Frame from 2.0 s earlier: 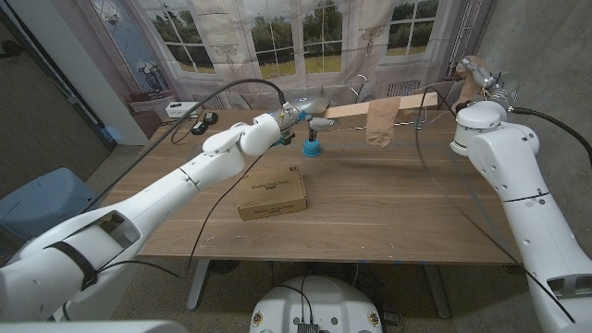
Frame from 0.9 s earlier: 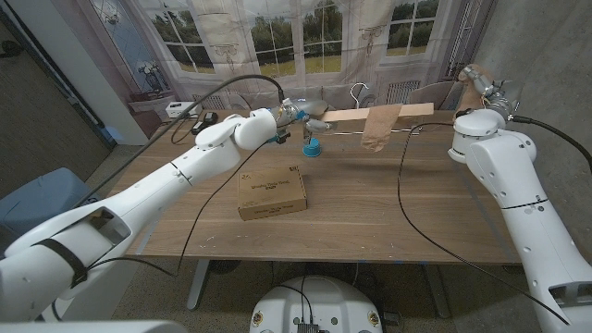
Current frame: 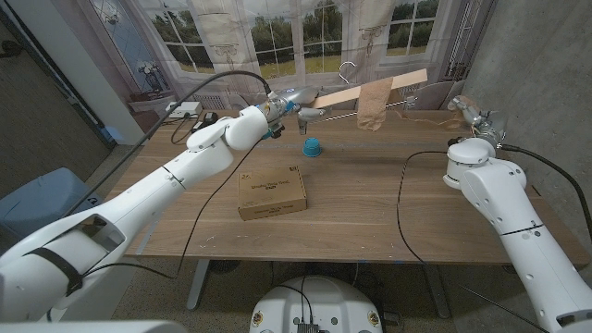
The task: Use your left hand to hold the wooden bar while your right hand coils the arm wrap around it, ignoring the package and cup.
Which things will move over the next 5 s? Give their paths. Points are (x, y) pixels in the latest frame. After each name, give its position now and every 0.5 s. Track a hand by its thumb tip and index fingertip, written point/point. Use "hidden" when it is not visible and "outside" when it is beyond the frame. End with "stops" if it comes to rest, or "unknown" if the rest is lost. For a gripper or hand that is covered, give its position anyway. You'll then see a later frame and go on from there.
wooden clip hanger: (364, 94) (358, 87) (359, 84) (360, 85) (363, 90) (367, 96) (367, 101) (367, 106) (368, 110) (369, 116) (370, 123)
beige arm wrap bandage: (405, 108) (398, 110) (393, 113) (390, 118) (390, 125) (392, 131) (393, 132) (392, 132) (390, 129) (390, 119) (393, 102)
left robot hand: (326, 112)/(323, 95) (323, 106)/(319, 91) (325, 104)/(320, 88) (327, 104)/(322, 88) (329, 107)/(325, 91) (331, 111)/(329, 95) (333, 115)/(330, 99) (333, 118)/(330, 102) (334, 122)/(331, 105) (334, 126)/(332, 109) (336, 130)/(334, 112)
right robot hand: (455, 99)/(450, 106) (447, 123)/(450, 130) (428, 139)/(437, 145) (413, 152)/(428, 157) (402, 161)/(426, 164) (395, 166)/(427, 166) (392, 160)/(429, 156) (388, 151)/(427, 144) (380, 139)/(420, 128) (375, 119)/(419, 105) (376, 94)/(423, 77)

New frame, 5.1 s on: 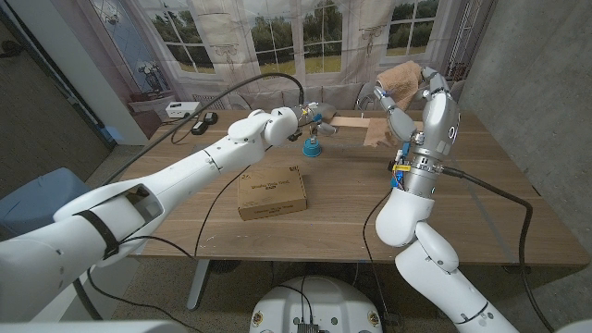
wooden clip hanger: (370, 124) (372, 129) (376, 132) (378, 131) (380, 129) (382, 126) (383, 125) (379, 131) (377, 116) (369, 105) (364, 92)
beige arm wrap bandage: (394, 98) (396, 89) (404, 88) (409, 86) (414, 84) (419, 88) (419, 99) (419, 106) (413, 100) (408, 94) (400, 89)
left robot hand: (336, 130)/(335, 113) (337, 132)/(337, 116) (339, 132)/(343, 116) (341, 131)/(347, 112) (343, 129)/(350, 109) (341, 128)/(351, 105) (337, 127)/(345, 102) (333, 129)/(344, 106) (325, 120)/(334, 94) (320, 113)/(328, 89) (317, 106)/(323, 83)
right robot hand: (376, 89)/(424, 71) (380, 67)/(424, 49) (388, 50)/(429, 36) (397, 38)/(436, 30) (406, 27)/(442, 23) (419, 25)/(451, 29) (438, 41)/(465, 48) (446, 44)/(467, 53) (444, 54)/(464, 62) (445, 61)/(459, 70) (440, 77)/(452, 85)

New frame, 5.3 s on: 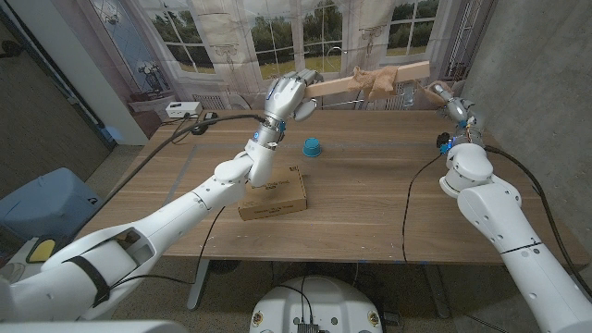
wooden clip hanger: (361, 84) (364, 85) (368, 87) (371, 91) (372, 95) (372, 98) (372, 101) (373, 103) (372, 107) (373, 117) (375, 127)
beige arm wrap bandage: (395, 85) (396, 91) (396, 98) (395, 107) (396, 115) (398, 121) (402, 125) (405, 127) (402, 125) (408, 117) (413, 113)
left robot hand: (315, 103)/(321, 79) (319, 102)/(324, 79) (324, 102)/(327, 79) (328, 104)/(331, 81) (329, 106)/(332, 84) (329, 109)/(332, 86) (330, 110)/(332, 88) (331, 112)/(331, 92) (332, 116)/(333, 97) (334, 122)/(336, 104) (335, 126)/(339, 108)
right robot hand: (437, 87)/(448, 93) (427, 102)/(438, 109) (417, 116)/(429, 124) (407, 132)/(421, 138) (404, 147)/(421, 149) (404, 155)/(427, 155) (405, 149)/(437, 151) (404, 142)/(444, 146) (396, 135)/(438, 136) (401, 115)/(446, 110) (407, 95)/(454, 89)

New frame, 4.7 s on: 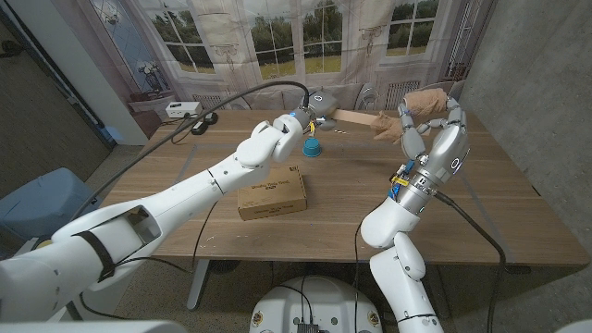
wooden clip hanger: (373, 120) (376, 130) (378, 132) (381, 131) (382, 124) (382, 120) (382, 116) (382, 112) (381, 110) (381, 111) (381, 117)
beige arm wrap bandage: (410, 114) (413, 112) (413, 110) (411, 111) (411, 109) (415, 104) (419, 97) (422, 92) (417, 99) (413, 122) (408, 136)
left robot hand: (335, 124)/(337, 106) (335, 127)/(341, 109) (338, 127)/(345, 109) (339, 127)/(347, 107) (339, 127)/(346, 104) stops
right robot hand: (402, 106)/(450, 100) (409, 88)/(456, 83) (411, 76)/(453, 72) (408, 72)/(446, 68) (410, 75)/(445, 72) (415, 67)/(447, 64) (421, 56)/(449, 53) (425, 47)/(449, 46) (417, 53)/(440, 54) (397, 75)/(427, 74) (399, 53)/(423, 65)

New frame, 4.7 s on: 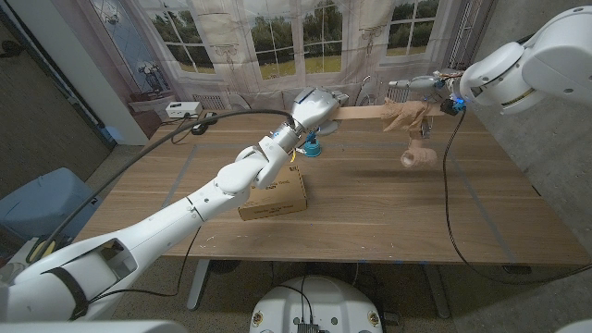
wooden clip hanger: (381, 112) (380, 120) (366, 128) (352, 137) (334, 149) (320, 162) (314, 170) (313, 173) (313, 176) stops
beige arm wrap bandage: (411, 131) (406, 139) (392, 150) (376, 159) (364, 160) (357, 168) (353, 173) stops
left robot hand: (338, 124)/(347, 99) (336, 126)/(344, 102) (327, 134)/(333, 112) (317, 143)/(320, 125) (305, 152)/(307, 134) (294, 162)/(296, 146) (287, 168)/(291, 153) (283, 172)/(289, 157) (282, 174)/(290, 159) (285, 175)/(294, 157) (282, 166)/(301, 152)
right robot hand: (389, 84)/(422, 81) (406, 32)/(425, 54) (427, 15)/(437, 39) (443, 6)/(448, 28) (450, 0)/(452, 18) (458, 0)/(461, 8) (462, 0)/(466, 2) (465, 0)/(468, 1) (467, 0)/(469, 0) (469, 0)/(470, 0) (467, 0)/(464, 1)

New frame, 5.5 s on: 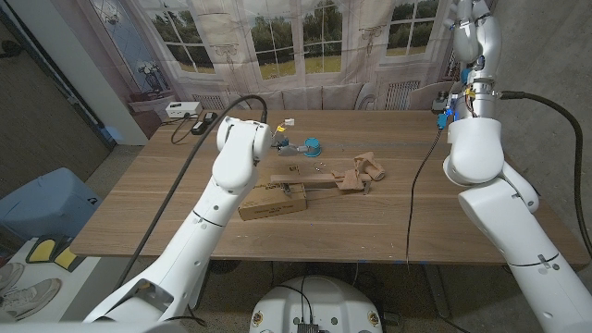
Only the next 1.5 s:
left robot hand: (278, 155)/(308, 148) (283, 135)/(301, 127) (289, 114)/(295, 106) (293, 98)/(290, 89)
right robot hand: (464, 0)/(457, 2) (449, 17)/(436, 25) (434, 34)/(416, 47) (422, 47)/(400, 66)

